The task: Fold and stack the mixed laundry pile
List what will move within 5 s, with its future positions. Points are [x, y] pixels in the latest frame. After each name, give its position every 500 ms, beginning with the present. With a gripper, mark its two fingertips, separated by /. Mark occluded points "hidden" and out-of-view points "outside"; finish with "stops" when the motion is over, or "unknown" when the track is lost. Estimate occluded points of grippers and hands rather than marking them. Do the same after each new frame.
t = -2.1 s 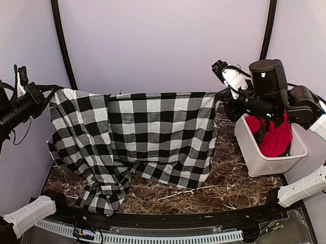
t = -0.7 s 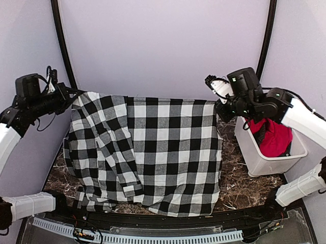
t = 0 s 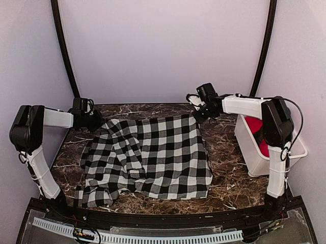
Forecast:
black and white checked shirt: [147, 160] [147, 152] stops
left gripper: [106, 121]/[104, 124] [111, 100]/[106, 106] [107, 105]/[102, 112] [114, 114]/[109, 120] [117, 122]/[113, 128] [121, 121]/[118, 125] [123, 112]/[122, 114] [123, 104]/[121, 107] [113, 106]/[106, 112] [107, 149]/[99, 155] [90, 135]/[82, 144]
right gripper: [193, 114]/[195, 117] [190, 110]/[194, 112] [191, 113]/[196, 117] [188, 122]/[194, 126] [185, 134]/[192, 137] [187, 135]/[194, 139] [193, 132]/[199, 135] [196, 135]/[201, 138] [190, 148]/[197, 151] [170, 173]/[179, 176] [123, 179]/[131, 183]

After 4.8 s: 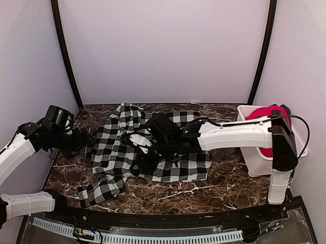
left gripper: [95, 139]/[88, 146] [79, 125]/[69, 141] [78, 124]/[68, 139] [79, 124]/[69, 138] [80, 125]/[69, 138] [85, 127]/[74, 139] [93, 131]/[82, 142] [100, 130]/[92, 139] [110, 131]/[105, 139] [123, 137]/[119, 143] [124, 135]/[121, 141]
right gripper: [131, 171]/[139, 176] [108, 195]/[116, 199] [106, 197]/[112, 200] [105, 178]/[109, 181] [104, 159]/[107, 162] [111, 147]/[113, 150] [124, 141]/[126, 144] [123, 129]/[125, 132] [119, 121]/[121, 125] [115, 119]/[117, 122] [114, 120]/[118, 126]

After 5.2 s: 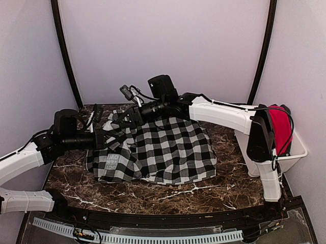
black and white checked shirt: [151, 149] [151, 148] [150, 148] [150, 148] [150, 148] [147, 146] [147, 147] [148, 148] [146, 146] stops
left gripper: [124, 135]/[122, 140] [113, 133]/[112, 136] [112, 134]/[111, 137] [112, 133]/[111, 136] [111, 134]/[110, 137] [97, 131]/[96, 134] [99, 135]/[97, 138] [102, 158]/[100, 160] [99, 151]/[97, 154] [95, 130]/[93, 133] [96, 127]/[95, 130]
right gripper: [113, 121]/[119, 127] [166, 137]/[173, 142] [195, 166]/[203, 172] [200, 173]/[209, 176] [202, 178]/[207, 179] [197, 178]/[201, 180] [192, 178]/[196, 180] [189, 181]/[193, 183] [184, 181]/[188, 183] [185, 180]/[189, 182] [188, 171]/[192, 173]

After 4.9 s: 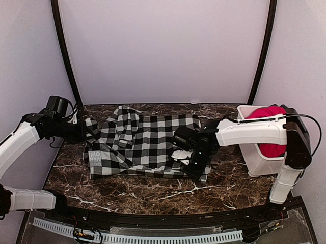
black and white checked shirt: [145, 145] [146, 140] [147, 137] [147, 138] stops
left gripper: [94, 131]/[93, 134] [106, 111]/[105, 114] [115, 106]/[114, 109] [113, 120]/[112, 123] [113, 123]/[111, 127] [113, 124]/[111, 127] [117, 131]/[115, 134] [122, 138]/[121, 141] [126, 141]/[121, 147] [112, 135]/[107, 142] [113, 146]/[107, 153]
right gripper: [190, 176]/[194, 178] [182, 150]/[186, 152] [187, 145]/[191, 146] [184, 145]/[189, 147] [197, 137]/[204, 141] [198, 142]/[205, 146] [190, 138]/[197, 142] [182, 133]/[188, 137] [166, 142]/[173, 144] [134, 164]/[142, 168] [121, 176]/[129, 181]

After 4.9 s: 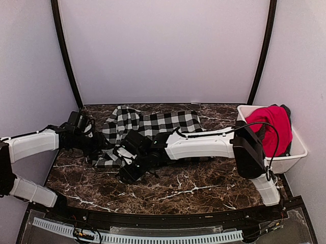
left gripper: [113, 145]/[107, 152] [111, 153]/[108, 156] [115, 155]/[112, 158] [115, 155]/[113, 158] [116, 155]/[113, 158] [116, 154]/[114, 157] [118, 153]/[115, 156] [118, 152]/[115, 156] [118, 152]/[115, 156] [115, 146]/[110, 152] [125, 134]/[120, 140]
right gripper: [120, 177]/[128, 182] [133, 167]/[137, 169] [151, 142]/[154, 145] [143, 159]/[149, 164] [143, 162]/[150, 168] [178, 148]/[183, 154] [132, 167]/[139, 174] [150, 152]/[156, 158] [178, 132]/[183, 138] [191, 135]/[196, 139] [191, 140]/[196, 143]

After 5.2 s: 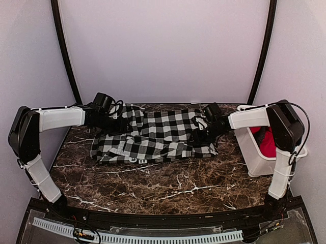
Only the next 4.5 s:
black and white checked shirt: [152, 136] [152, 136] [152, 136] [152, 136] [150, 145] [146, 159] [146, 159] [146, 158] stops
left gripper: [133, 127]/[128, 133] [129, 127]/[124, 132] [121, 125]/[116, 131] [118, 137]/[113, 142] [113, 148]/[108, 152] [109, 151]/[104, 156] [118, 146]/[114, 151] [121, 140]/[118, 143] [121, 100]/[120, 104] [119, 86]/[117, 89]
right gripper: [189, 142]/[195, 145] [188, 141]/[193, 143] [191, 133]/[195, 135] [190, 136]/[195, 138] [188, 148]/[194, 151] [188, 162]/[194, 166] [183, 145]/[190, 149] [185, 136]/[191, 140] [195, 125]/[200, 128] [193, 124]/[199, 127]

